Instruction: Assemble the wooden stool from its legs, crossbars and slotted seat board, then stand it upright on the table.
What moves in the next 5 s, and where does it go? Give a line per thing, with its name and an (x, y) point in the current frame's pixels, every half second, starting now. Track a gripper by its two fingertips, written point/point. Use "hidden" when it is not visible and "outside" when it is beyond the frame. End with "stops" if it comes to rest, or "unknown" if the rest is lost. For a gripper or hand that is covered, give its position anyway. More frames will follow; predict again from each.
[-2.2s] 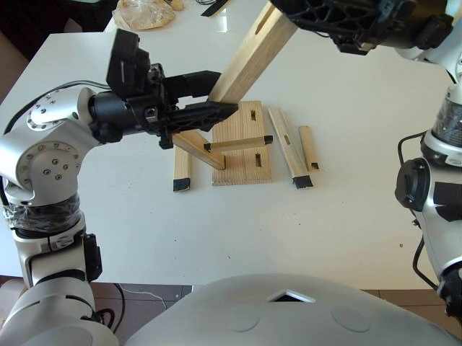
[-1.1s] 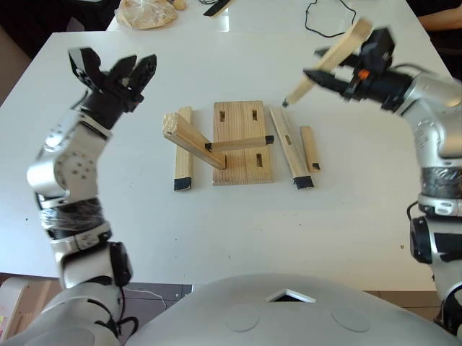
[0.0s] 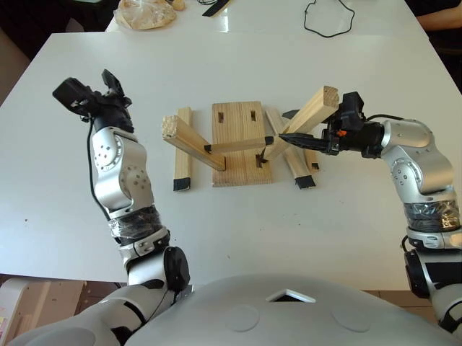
slotted wooden seat board: (240, 143) (238, 143) (241, 138) (244, 133) (248, 128) (248, 126) (245, 125) (240, 125) (242, 129) (243, 132) (244, 132)
wooden stool leg: (195, 145) (189, 144) (195, 137) (200, 130) (206, 123) (201, 111) (198, 109) (194, 112) (198, 116) (202, 119) (205, 120)
wooden stool leg: (300, 125) (295, 143) (292, 136) (290, 129) (288, 121) (283, 118) (275, 114) (271, 112) (276, 116) (281, 119) (283, 118)
wooden crossbar with taped ends: (239, 145) (234, 145) (236, 137) (239, 130) (241, 122) (239, 119) (235, 118) (233, 119) (237, 123) (242, 127) (244, 127)
left gripper: (105, 69)/(104, 75) (103, 75)/(101, 81) (157, 57)/(143, 56) (211, 39)/(186, 32) (266, 22)/(228, 7) (265, 100)/(241, 81) (253, 78)/(225, 62) (228, 41)/(193, 30) (210, 81)/(186, 70) (190, 112)/(177, 102) (167, 106)/(157, 102)
right gripper: (279, 136)/(282, 115) (274, 156)/(275, 133) (272, 149)/(274, 126) (270, 142)/(272, 120) (268, 134)/(271, 114) (264, 131)/(266, 111) (257, 127)/(259, 108) (253, 126)/(256, 107) (259, 130)/(260, 111) (270, 130)/(270, 113) (305, 115)/(304, 107)

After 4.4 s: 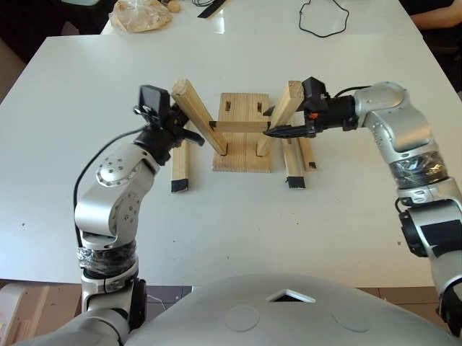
wooden stool leg: (280, 119) (283, 118) (285, 118) (288, 117) (289, 120) (281, 125) (279, 125) (279, 125) (278, 124) (278, 123) (269, 128)
wooden crossbar with taped ends: (241, 127) (243, 127) (245, 127) (248, 127) (248, 129) (240, 132) (238, 133) (238, 132) (238, 131) (237, 130) (232, 131)
left gripper: (195, 113)/(180, 102) (171, 107)/(161, 102) (148, 102)/(141, 102) (124, 96)/(121, 102) (175, 92)/(172, 98) (150, 96)/(144, 102) (170, 49)/(158, 52) (185, 0)/(167, 0) (117, 0)/(99, 0) (134, 67)/(126, 73) (207, 160)/(202, 159)
right gripper: (263, 133)/(263, 114) (298, 118)/(297, 108) (333, 103)/(331, 102) (368, 89)/(365, 96) (319, 99)/(321, 98) (334, 77)/(341, 80) (296, 36)/(307, 37) (260, 0)/(275, 0) (306, 0)/(321, 0) (291, 96)/(297, 93) (267, 139)/(271, 134)

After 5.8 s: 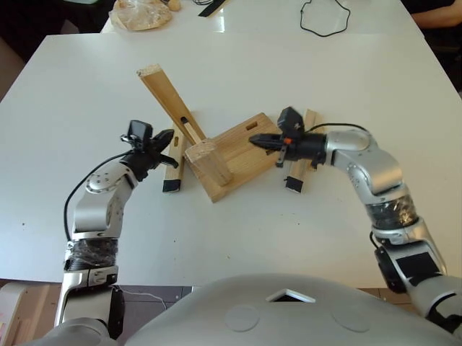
slotted wooden seat board: (239, 156) (239, 156) (240, 154) (242, 151) (244, 149) (245, 149) (246, 149) (249, 148) (251, 149) (250, 151) (242, 149)
wooden stool leg: (174, 107) (173, 107) (175, 106) (178, 102) (182, 99) (184, 101) (186, 100) (190, 96) (193, 94) (192, 97) (202, 84)
wooden stool leg: (209, 163) (209, 162) (211, 160) (213, 155) (217, 152) (222, 153) (221, 152) (218, 148) (214, 148) (207, 151) (189, 133)
wooden crossbar with taped ends: (196, 136) (195, 136) (197, 134) (199, 130) (203, 127) (206, 128) (206, 127) (207, 123) (206, 121) (203, 124) (199, 113)
wooden stool leg: (302, 151) (302, 151) (303, 151) (305, 151) (307, 150) (308, 150) (309, 150) (311, 150) stops
short wooden crossbar: (313, 148) (316, 148) (318, 149) (319, 149) (320, 149) (321, 149) (322, 148) (323, 148) (324, 148) stops
left gripper: (174, 130)/(170, 130) (186, 163)/(180, 162) (203, 188)/(197, 186) (206, 183)/(201, 181) (205, 175)/(200, 173) (208, 177)/(203, 175) (206, 172)/(201, 171) (203, 161)/(198, 159) (201, 159)/(196, 157) (203, 175)/(198, 173) (199, 145)/(194, 144)
right gripper: (248, 140)/(253, 136) (272, 121)/(277, 118) (276, 123)/(282, 119) (277, 122)/(282, 118) (276, 122)/(281, 118) (277, 122)/(282, 118) (285, 119)/(289, 116) (289, 111)/(293, 108) (290, 112)/(295, 108) (288, 130)/(293, 126) (288, 140)/(293, 136)

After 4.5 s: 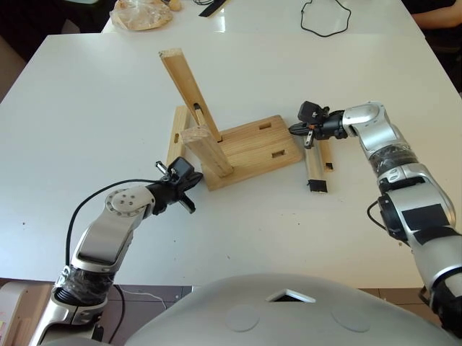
slotted wooden seat board: (250, 151) (242, 149) (237, 147) (239, 147) (243, 148) (242, 144) stops
wooden stool leg: (192, 97) (202, 84) (208, 75) (210, 75) (229, 69) (265, 68) (273, 68) stops
wooden stool leg: (207, 151) (189, 133) (177, 120) (179, 120) (182, 105) (202, 74) (208, 72) stops
wooden crossbar with taped ends: (203, 124) (199, 113) (197, 105) (199, 105) (208, 97) (234, 80) (241, 79) stops
wooden stool leg: (176, 146) (174, 145) (172, 145) (173, 144) (172, 144) (172, 144) (172, 143) (168, 144) stops
short wooden crossbar: (325, 148) (327, 148) (329, 149) (330, 149) (330, 149) (330, 149) (330, 149) (329, 149) (327, 149) (325, 152) (322, 159)
left gripper: (203, 175)/(198, 173) (199, 145)/(194, 144) (197, 136)/(192, 134) (200, 167)/(194, 165) (222, 165)/(216, 163) (213, 146)/(208, 144) (193, 137)/(188, 136) (143, 129)/(138, 133) (149, 136)/(144, 139) (154, 139)/(149, 141) (154, 141)/(149, 143)
right gripper: (288, 130)/(293, 126) (288, 140)/(293, 136) (287, 139)/(292, 135) (287, 115)/(292, 112) (278, 134)/(283, 130) (270, 155)/(276, 151) (292, 126)/(297, 123) (336, 123)/(342, 122) (323, 139)/(328, 140) (319, 145)/(323, 146) (315, 152)/(320, 153)

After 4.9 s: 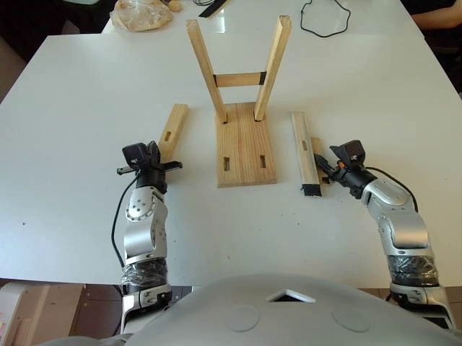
short wooden crossbar: (320, 161) (330, 147) (329, 147) (329, 146) (337, 105) (359, 4) (256, 35) (247, 48) (235, 68) (225, 75) (204, 87)
left gripper: (154, 141)/(149, 143) (154, 141)/(149, 143) (153, 143)/(148, 146) (151, 145)/(146, 148) (152, 111)/(145, 114) (157, 23)/(146, 27) (224, 0)/(210, 0) (236, 20)/(226, 12) (242, 28)/(236, 22) (230, 35)/(224, 28) (209, 57)/(201, 49)
right gripper: (314, 154)/(319, 155) (323, 140)/(328, 141) (322, 151)/(334, 148) (323, 159)/(337, 155) (333, 117)/(345, 116) (352, 14)/(362, 14) (273, 82)/(284, 71) (272, 95)/(280, 80) (268, 113)/(275, 98) (277, 109)/(284, 96) (292, 93)/(300, 83)

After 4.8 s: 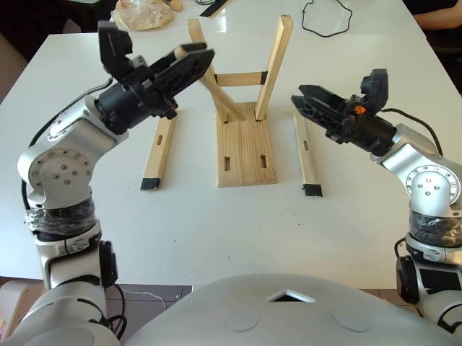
wooden stool leg: (160, 148) (167, 148) (173, 148) (180, 149) (180, 149) (180, 151) (185, 153) (177, 152) (173, 148) stops
short wooden crossbar: (211, 84) (195, 91) (179, 97) (163, 103) (165, 116) (168, 128) (170, 128) (162, 128) (158, 125) (159, 121) (164, 121)
left gripper: (214, 52)/(206, 44) (201, 65)/(193, 56) (188, 78)/(180, 68) (175, 91)/(167, 79) (178, 107)/(171, 95) (180, 120)/(175, 109) (179, 117)/(174, 107) (172, 118)/(167, 108) (169, 115)/(163, 105) (169, 110)/(163, 100) (166, 141)/(157, 127)
right gripper: (292, 97)/(299, 86) (291, 86)/(301, 78) (291, 75)/(303, 69) (291, 64)/(305, 61) (292, 61)/(307, 58) (292, 63)/(306, 60) (289, 66)/(302, 63) (289, 70)/(303, 68) (287, 74)/(300, 71) (284, 76)/(297, 73) (288, 82)/(302, 81)

